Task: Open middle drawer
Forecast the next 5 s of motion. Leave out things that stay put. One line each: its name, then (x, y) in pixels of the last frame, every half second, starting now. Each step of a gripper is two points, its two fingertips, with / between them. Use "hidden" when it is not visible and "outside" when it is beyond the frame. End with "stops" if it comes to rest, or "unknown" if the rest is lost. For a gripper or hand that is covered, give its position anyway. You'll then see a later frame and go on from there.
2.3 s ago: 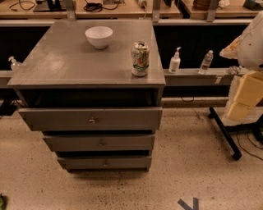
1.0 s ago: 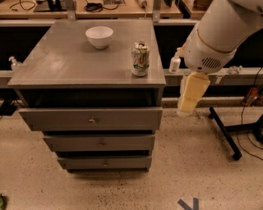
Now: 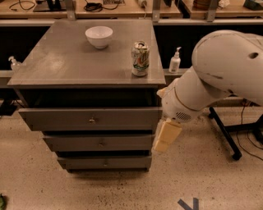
robot gripper: (157, 93)/(157, 152) (152, 96)/(151, 153) (145, 108)/(143, 162) (139, 119)/(136, 171) (138, 119)/(134, 171) (137, 119)/(133, 170) (137, 120)/(132, 168) (138, 121)/(131, 166) (137, 123)/(131, 167) (133, 130)/(130, 172) (129, 144)/(131, 182)

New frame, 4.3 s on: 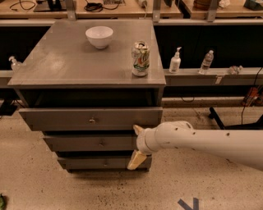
robot gripper: (134, 126)/(130, 169) (131, 139)/(130, 179) (128, 143)/(130, 181) (127, 141)/(129, 179) (129, 136)/(129, 173) (130, 132)/(129, 167) (130, 133)/(129, 164) (130, 134)/(128, 164) (129, 134)/(128, 165) (129, 134)/(128, 164) (130, 134)/(129, 167)

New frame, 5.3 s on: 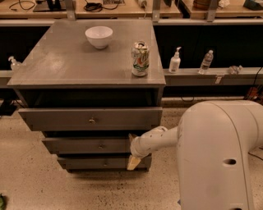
robot gripper: (130, 134)/(129, 169) (130, 134)/(130, 172) (129, 134)/(130, 171) (128, 133)/(129, 166) (127, 134)/(127, 157) (127, 136)/(127, 156) (127, 137)/(127, 156) (127, 137)/(128, 159) (127, 138)/(128, 167) (126, 138)/(129, 174) (127, 140)/(131, 179)

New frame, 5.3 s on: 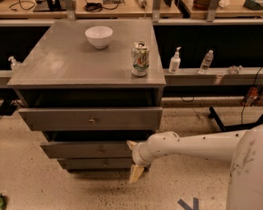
gray wooden drawer: (99, 146) (99, 146) (99, 146) (99, 146) (99, 147) (99, 151) (99, 153) stops
robot gripper: (127, 141)/(131, 182) (128, 137)/(133, 178) (127, 137)/(132, 173) (125, 138)/(129, 170) (125, 140)/(129, 172) (124, 148)/(130, 178) (123, 155)/(130, 184) (124, 152)/(130, 183) (126, 147)/(130, 176) (124, 149)/(129, 177) (121, 150)/(127, 180)

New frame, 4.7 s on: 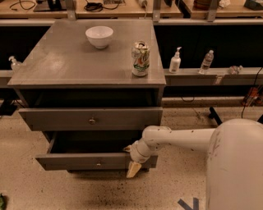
gray wooden drawer: (99, 153) (99, 153) (99, 153) (98, 156) (98, 160) stops
robot gripper: (124, 149)/(129, 177) (120, 151)/(126, 181) (118, 152)/(124, 187) (117, 157)/(124, 189) (117, 164)/(125, 195) (119, 167)/(125, 198) (121, 174)/(127, 205) (121, 176)/(126, 208) (122, 171)/(128, 208) (125, 163)/(130, 197) (124, 161)/(130, 193)

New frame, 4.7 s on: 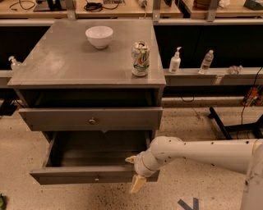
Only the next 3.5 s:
robot gripper: (125, 160)/(131, 193) (123, 162)/(129, 194) (122, 164)/(127, 194) (120, 166)/(124, 199) (120, 172)/(122, 199) (120, 168)/(123, 201) (120, 164)/(125, 203) (120, 161)/(127, 204)

